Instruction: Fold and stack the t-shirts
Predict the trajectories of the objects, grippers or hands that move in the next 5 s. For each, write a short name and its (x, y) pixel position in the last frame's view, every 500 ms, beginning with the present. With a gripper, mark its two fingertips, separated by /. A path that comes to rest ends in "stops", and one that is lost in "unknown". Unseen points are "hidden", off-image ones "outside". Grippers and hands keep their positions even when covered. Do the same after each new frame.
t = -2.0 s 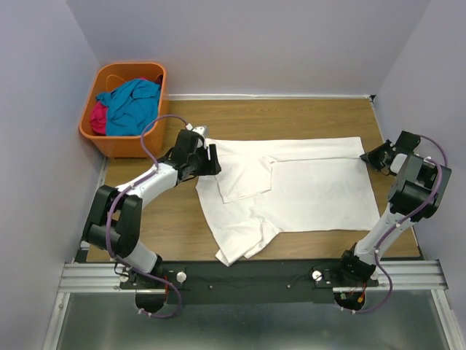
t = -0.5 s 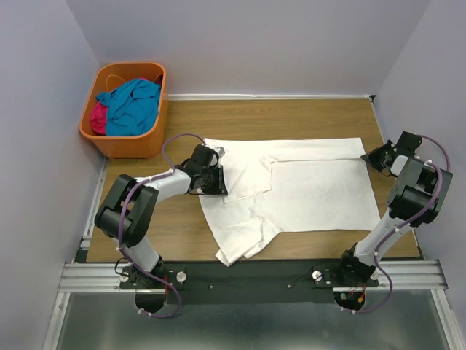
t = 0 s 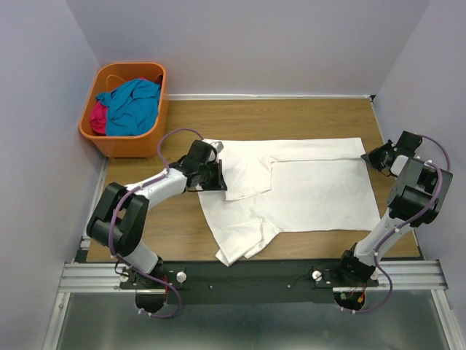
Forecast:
robot's left gripper: (227, 189)/(227, 189) (225, 181)/(225, 181) (223, 180)/(223, 180) (224, 187)/(224, 187) (223, 190)/(223, 190) (223, 187)/(223, 187) (223, 187)/(223, 187) (223, 185)/(223, 185) (223, 185)/(223, 185) (224, 193)/(224, 193) (229, 196)/(229, 196)
robot's right gripper: (363, 156)/(363, 156) (364, 157)/(364, 157) (365, 157)/(365, 157) (365, 160)/(366, 161) (336, 147)/(345, 153) (270, 182)/(275, 185) (258, 186)/(262, 189) (260, 189)/(264, 192) (259, 190)/(259, 190) (264, 184)/(264, 184) (272, 187)/(272, 187)

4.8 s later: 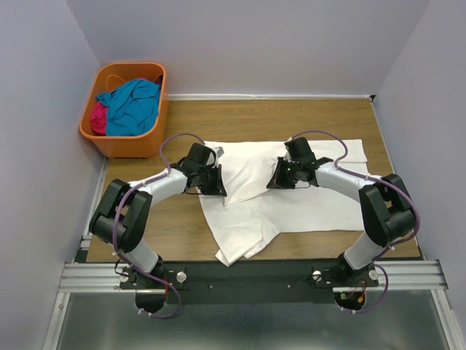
white t-shirt: (282, 192) (282, 192) (282, 192) (282, 192) (280, 188) (278, 184) (277, 180) (276, 175) (273, 173) (269, 170) (267, 168)
robot's left gripper: (227, 195)/(227, 195) (229, 198)/(229, 198) (225, 203)/(232, 203) (216, 149)/(220, 148) (212, 149)/(215, 148) (209, 134)/(212, 133) (201, 130)/(208, 127) (199, 165)/(211, 163) (187, 193)/(202, 189) (184, 195)/(199, 190) (187, 199)/(196, 196)
robot's right gripper: (268, 187)/(268, 187) (274, 187)/(274, 187) (274, 190)/(280, 190) (324, 148)/(332, 153) (345, 149)/(350, 154) (342, 136)/(347, 142) (337, 135)/(345, 142) (277, 158)/(286, 160) (236, 168)/(244, 168) (218, 155)/(225, 154) (233, 153)/(242, 152)

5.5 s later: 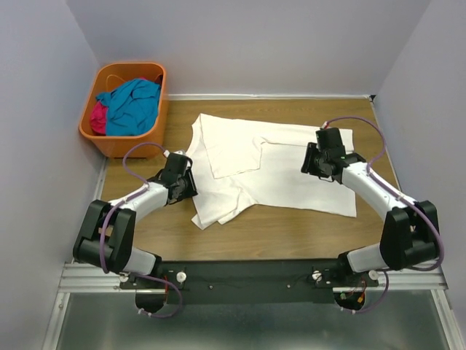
white t-shirt: (267, 168) (267, 168) (267, 168) (267, 168) (267, 168) (267, 168) (267, 166) (266, 160) (264, 154) (263, 151) (263, 150)
robot's left gripper: (190, 194)/(197, 192) (190, 194)/(197, 192) (194, 193)/(194, 193) (195, 193)/(195, 193) (195, 192)/(195, 192) (195, 192)/(195, 192) (195, 190)/(195, 190) (188, 169)/(188, 169) (188, 158)/(188, 158) (191, 147)/(191, 147) (194, 146)/(194, 146)
robot's right gripper: (301, 169)/(313, 171) (335, 184)/(348, 191) (350, 203)/(361, 213) (347, 206)/(355, 215) (349, 209)/(357, 217) (350, 212)/(355, 217) (353, 211)/(353, 211) (362, 185)/(362, 185) (354, 170)/(354, 170) (354, 165)/(354, 165) (351, 164)/(351, 164)

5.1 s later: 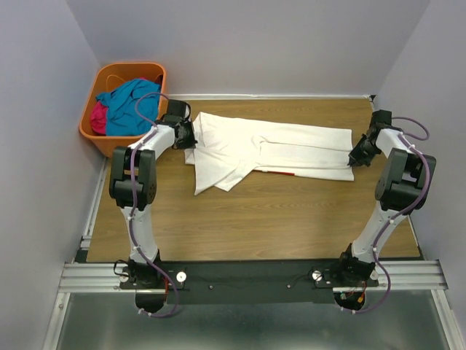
robot's left gripper: (194, 146)/(194, 146) (194, 143)/(194, 143) (195, 142)/(195, 142) (186, 146)/(201, 142) (192, 162)/(210, 160) (195, 183)/(212, 183) (195, 183)/(209, 181) (203, 176)/(204, 176) (204, 169)/(205, 169) (208, 144)/(208, 144) (214, 130)/(215, 130)
robot's right gripper: (350, 165)/(350, 165) (351, 166)/(351, 166) (350, 166)/(350, 166) (347, 159)/(355, 165) (333, 160)/(347, 169) (313, 176)/(326, 183) (258, 186)/(268, 190) (225, 177)/(234, 182) (228, 178)/(228, 178) (240, 164)/(240, 164) (247, 136)/(247, 136)

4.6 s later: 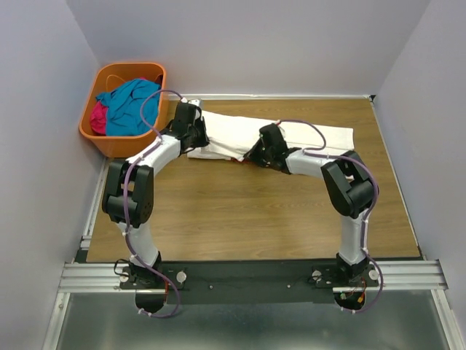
robot's left gripper: (208, 141)/(209, 141) (215, 127)/(217, 126) (221, 121)/(222, 121) (221, 117)/(223, 117) (218, 121)/(220, 121) (212, 121)/(221, 118) (208, 142)/(211, 141) (200, 155)/(201, 155) (200, 156)/(200, 156) (193, 159)/(194, 159) (193, 153)/(195, 152)
robot's right gripper: (245, 156)/(245, 156) (246, 136)/(246, 136) (251, 127)/(251, 127) (253, 125)/(253, 125) (256, 127)/(257, 127) (260, 134)/(270, 136) (272, 150)/(278, 151) (272, 159)/(275, 160) (285, 139)/(289, 140) (313, 143)/(321, 145) (335, 165)/(341, 171)

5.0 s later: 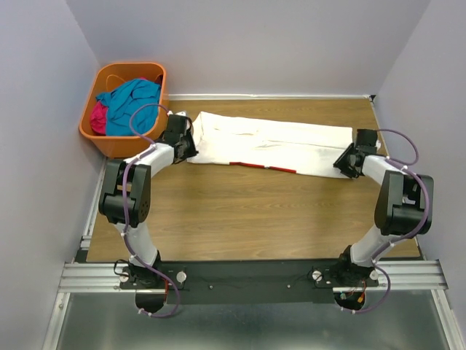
white t-shirt: (269, 145) (272, 147) (271, 148) (270, 151) (255, 175) (248, 187) (248, 195) stops
robot's left gripper: (193, 153)/(195, 152) (197, 155)/(198, 154) (188, 148)/(199, 145) (185, 147)/(200, 145) (182, 159)/(197, 157) (199, 160)/(211, 158) (225, 149)/(236, 149) (219, 122)/(232, 122) (220, 179)/(230, 180) (227, 189)/(236, 191) (227, 202)/(236, 205)
robot's right gripper: (335, 165)/(341, 171) (352, 170)/(355, 177) (313, 155)/(321, 160) (287, 170)/(297, 171) (234, 207)/(244, 204) (271, 213)/(283, 210) (256, 240)/(266, 237) (269, 166)/(278, 170) (259, 154)/(265, 159) (255, 155)/(260, 161) (257, 153)/(257, 153)

